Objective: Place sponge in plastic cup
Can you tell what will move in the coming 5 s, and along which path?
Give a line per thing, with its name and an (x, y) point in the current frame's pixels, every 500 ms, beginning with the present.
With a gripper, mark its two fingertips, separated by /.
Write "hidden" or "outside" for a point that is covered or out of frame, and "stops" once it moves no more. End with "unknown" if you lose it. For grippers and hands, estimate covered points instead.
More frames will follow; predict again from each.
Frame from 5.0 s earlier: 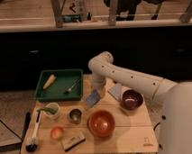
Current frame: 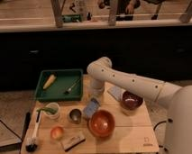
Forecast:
blue sponge: (91, 108) (92, 103) (93, 98) (93, 93) (94, 88) (95, 86) (95, 86) (95, 87) (95, 88) (94, 87) (96, 90)
robot's right gripper: (94, 103)/(92, 103) (94, 100)/(93, 100) (96, 94)/(95, 93) (97, 89)/(96, 88) (98, 84)/(97, 83) (98, 82)/(98, 81) (99, 81)/(98, 80) (99, 84)/(99, 83) (102, 90)/(97, 82) (104, 93)/(94, 78) (104, 93)/(94, 79)

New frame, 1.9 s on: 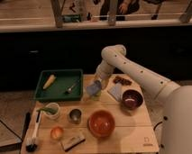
robot's right gripper: (98, 85)/(97, 84) (98, 82)/(98, 81) (99, 81)/(98, 80) (99, 83)/(98, 82) (101, 89)/(97, 83) (105, 92)/(95, 79) (104, 93)/(94, 79) stops

